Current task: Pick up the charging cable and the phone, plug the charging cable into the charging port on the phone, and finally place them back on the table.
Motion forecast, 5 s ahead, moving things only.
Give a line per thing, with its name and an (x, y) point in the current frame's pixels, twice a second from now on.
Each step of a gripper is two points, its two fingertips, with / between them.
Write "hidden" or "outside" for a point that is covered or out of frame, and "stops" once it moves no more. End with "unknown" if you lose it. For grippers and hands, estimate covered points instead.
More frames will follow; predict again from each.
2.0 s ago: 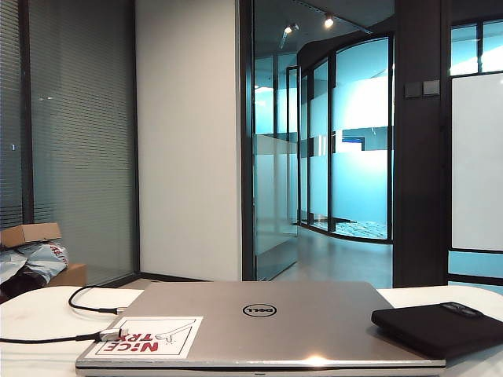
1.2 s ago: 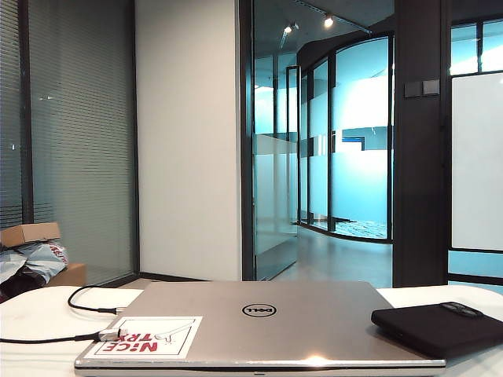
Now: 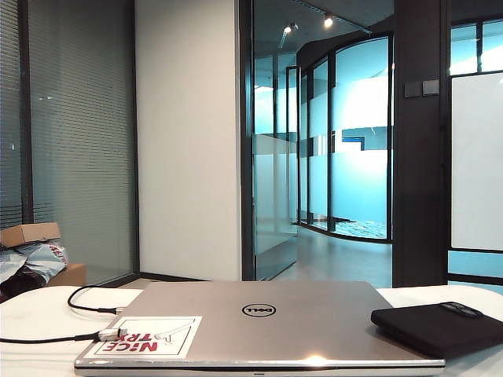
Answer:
black charging cable: (69, 339) (69, 339) (69, 339) (69, 339) (69, 339) (69, 339) (69, 339) (69, 339) (69, 338) (69, 332) (68, 321)
robot's left gripper: outside (55, 61)/(58, 61) (49, 105)/(64, 115) (32, 145)/(54, 182) (59, 212)/(72, 254) (60, 263)/(61, 315) (81, 267)/(71, 326) (97, 282)/(88, 344) (96, 297)/(86, 361) (96, 323)/(93, 348) (94, 328)/(94, 332)

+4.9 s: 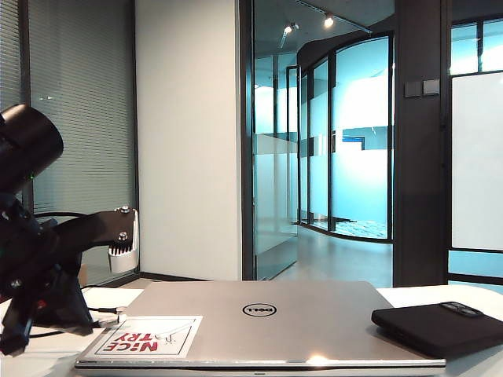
black charging cable: (68, 331) (72, 276) (77, 203) (99, 188) (105, 185) stops
robot's left gripper: (94, 332)/(94, 336) (99, 286)/(100, 289) (117, 168)/(120, 168) (163, 121)/(166, 120) (169, 123)/(172, 122) (168, 129)/(171, 127) stops
robot's right gripper: outside outside outside (405, 1)/(405, 2) (453, 122)/(454, 123) (464, 146)/outside (487, 209)/outside (462, 250)/outside (452, 287)/outside (448, 294)/(499, 375) (436, 290)/(480, 367)

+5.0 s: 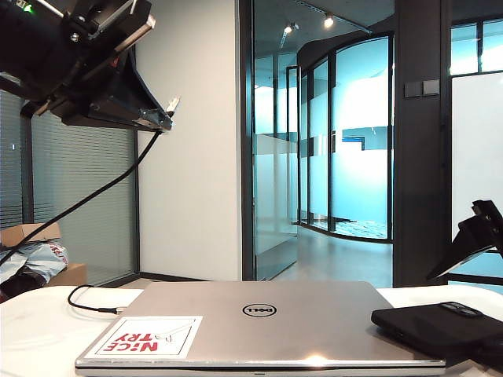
black charging cable: (104, 188) (104, 188) (104, 188) (104, 188) (104, 189) (102, 194) (102, 194) (102, 195) (102, 195) (106, 206) (125, 238)
black smartphone: (445, 327) (443, 326) (440, 323) (427, 303) (435, 295) (493, 272) (499, 299) hidden hidden (487, 298) (408, 214)
robot's left gripper: (168, 128)/(171, 126) (168, 128)/(171, 126) (168, 128)/(171, 126) (168, 128)/(171, 126) (168, 128)/(171, 126) (165, 136)/(169, 134) (165, 137)/(168, 136) (165, 137)/(168, 136) (165, 138)/(168, 136) (165, 143)/(168, 142) (203, 175)/(207, 173)
robot's right gripper: (437, 291)/(482, 368) (435, 288)/(479, 363) (445, 307)/(480, 364) (458, 316)/(462, 323) (461, 288)/(466, 294) outside outside outside outside outside (378, 214)/(381, 217)

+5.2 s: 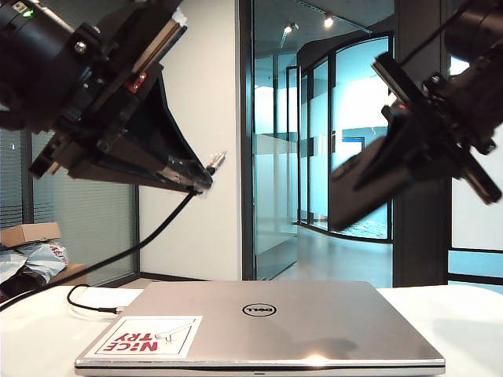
black charging cable: (132, 250) (138, 295) (144, 309) (146, 309) (146, 309) (146, 308) (146, 306) (146, 306) (146, 309) (143, 333) (143, 330)
black smartphone: (375, 177) (311, 172) (277, 180) (262, 175) (254, 174) (256, 178) (259, 180) (258, 181) (257, 182) (243, 182) (246, 179)
robot's left gripper: (207, 189)/(210, 186) (207, 229)/(211, 226) (232, 243)/(236, 240) (232, 243)/(236, 240) (232, 243)/(236, 240) (232, 243)/(236, 240) (232, 243)/(236, 240) (232, 243)/(236, 240) (232, 243)/(236, 240) (226, 255)/(231, 252) (226, 255)/(231, 252)
robot's right gripper: (356, 190)/(359, 194) (305, 160)/(307, 164) (276, 180)/(278, 184) (251, 172)/(253, 177) (246, 173)/(248, 178) (248, 179)/(250, 184) (250, 181)/(253, 186) (250, 183)/(252, 187) (250, 185)/(252, 189) (233, 186)/(235, 190) (233, 186)/(235, 190)

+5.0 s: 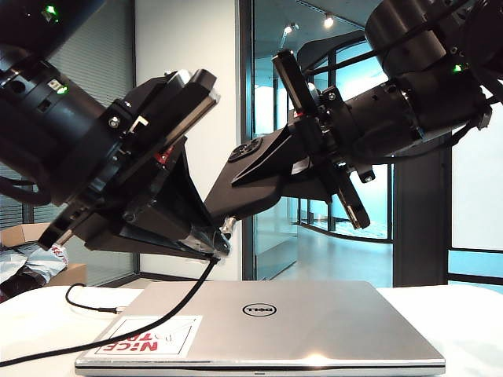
black charging cable: (143, 330) (144, 329) (144, 328) (144, 326) (165, 316) (251, 319) (251, 334) (248, 337) stops
black smartphone: (246, 178) (250, 190) (252, 193) (252, 196) (295, 202) (443, 218) (471, 277) (469, 309) (467, 329) stops
robot's left gripper: (226, 255)/(231, 252) (226, 261)/(230, 259) (227, 259)/(232, 256) (227, 246)/(248, 233) (232, 194)/(253, 179) (223, 81)/(226, 79) (214, 85)/(217, 83) (214, 85)/(217, 83) (211, 75)/(214, 73) (153, 68)/(155, 66) (152, 121)/(155, 120)
robot's right gripper: (233, 186)/(235, 190) (235, 199)/(238, 204) (237, 202)/(240, 206) (238, 204)/(240, 208) (284, 207)/(286, 210) (438, 229)/(442, 232) (476, 293)/(480, 295) (483, 317)/outside outside (480, 114)/(481, 114) outside

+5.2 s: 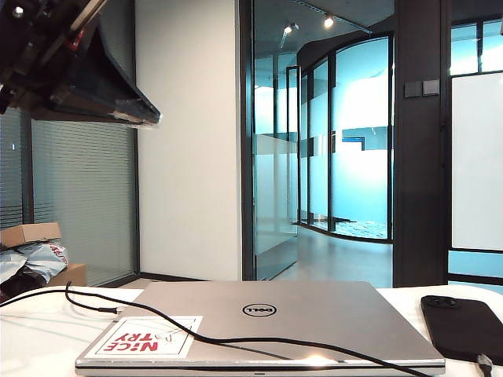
robot's left gripper: (156, 119)/(159, 117) (136, 56)/(138, 54) outside outside outside stops

